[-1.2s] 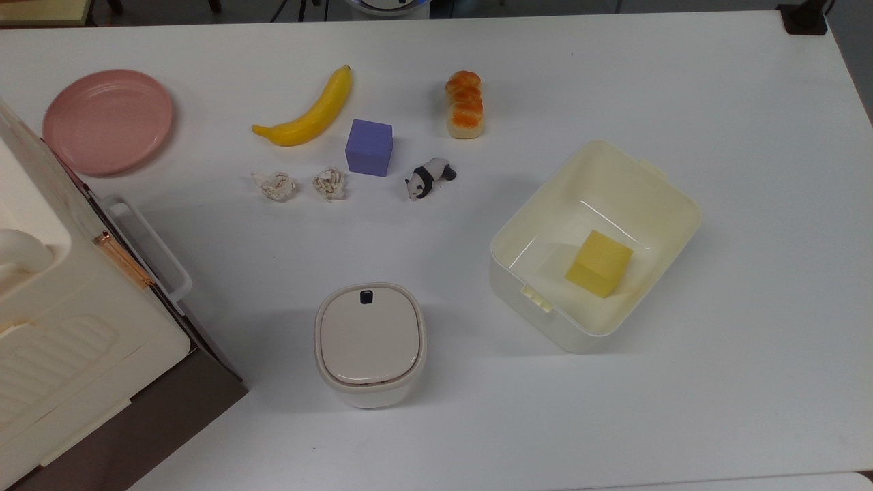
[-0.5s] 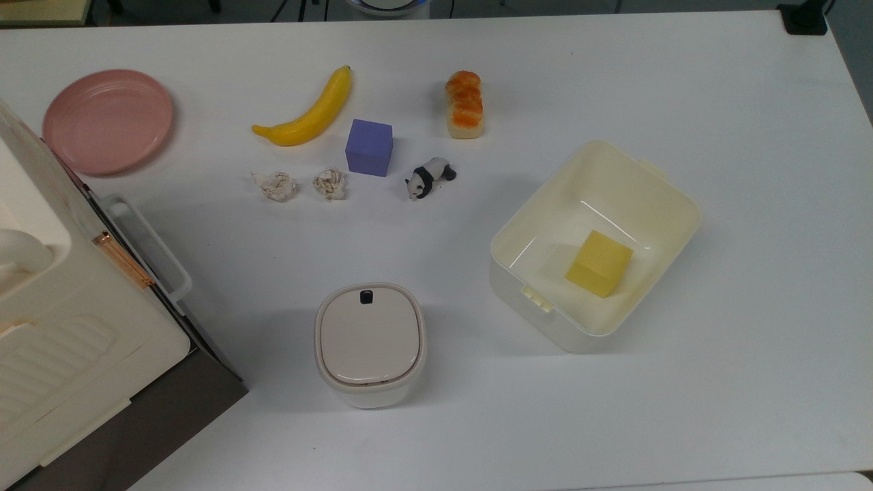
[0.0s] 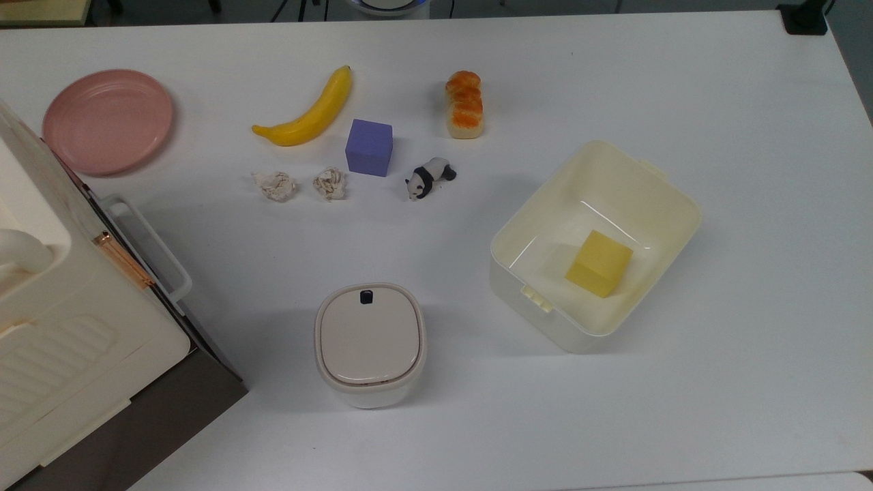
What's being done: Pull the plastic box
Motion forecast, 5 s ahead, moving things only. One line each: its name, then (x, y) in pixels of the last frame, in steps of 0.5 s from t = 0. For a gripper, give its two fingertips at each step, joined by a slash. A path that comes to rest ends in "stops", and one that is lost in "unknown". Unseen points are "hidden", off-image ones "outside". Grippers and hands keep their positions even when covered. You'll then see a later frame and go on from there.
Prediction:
translucent plastic box: (595, 247) (595, 247) (595, 247) (595, 247) (595, 247) (594, 245) (573, 235) (545, 223) (535, 220) stops
yellow cube: (599, 263) (599, 263) (599, 263) (599, 263) (599, 263) (599, 262) (580, 252) (555, 238) (546, 236) stops
gripper: (321, 1)/outside (370, 30)/(444, 16) (496, 150)/(559, 125) (567, 203)/(617, 171) (558, 223)/(600, 189) (542, 225)/(577, 187) (526, 205)/(560, 168) (483, 200)/(517, 165) (478, 193)/(519, 163) (460, 108)/(530, 104) outside/(390, 12)

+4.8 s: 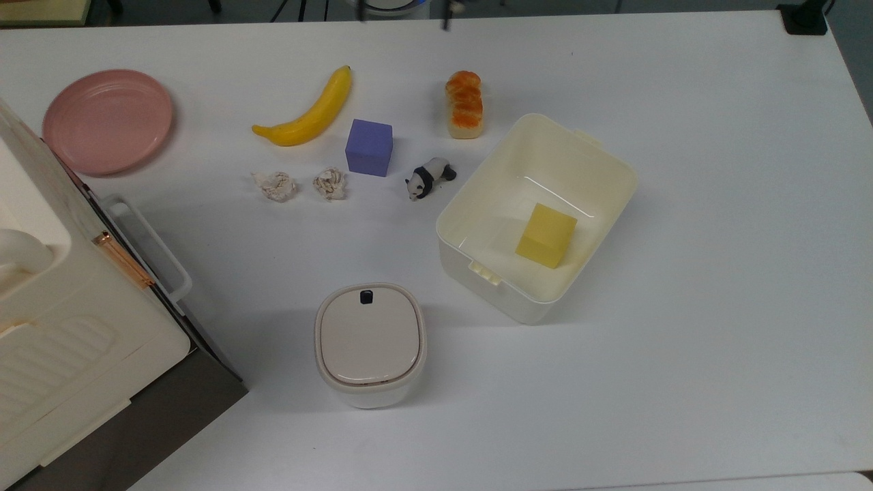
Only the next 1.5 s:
gripper: (358, 13)/(433, 22) (324, 19)/(396, 32) (310, 35)/(385, 47) (306, 39)/(382, 51)

